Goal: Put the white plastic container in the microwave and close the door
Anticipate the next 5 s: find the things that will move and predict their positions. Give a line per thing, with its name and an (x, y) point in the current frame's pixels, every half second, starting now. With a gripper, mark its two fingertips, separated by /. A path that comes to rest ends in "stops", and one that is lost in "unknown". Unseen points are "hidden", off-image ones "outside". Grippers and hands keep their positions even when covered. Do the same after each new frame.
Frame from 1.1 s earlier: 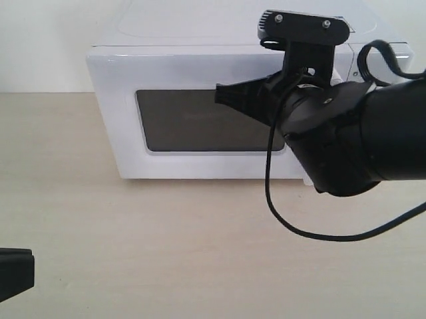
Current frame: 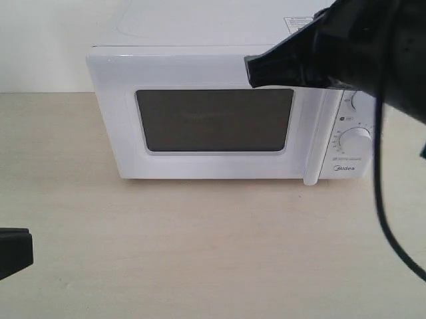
robot's left gripper: (36, 244)/(38, 246) (25, 199)/(26, 201) (16, 177)/(18, 179) outside outside outside stops
robot's right gripper: (328, 22)/(328, 22) (415, 43)/(416, 43) outside outside outside outside outside (419, 52)/(420, 52) outside outside outside

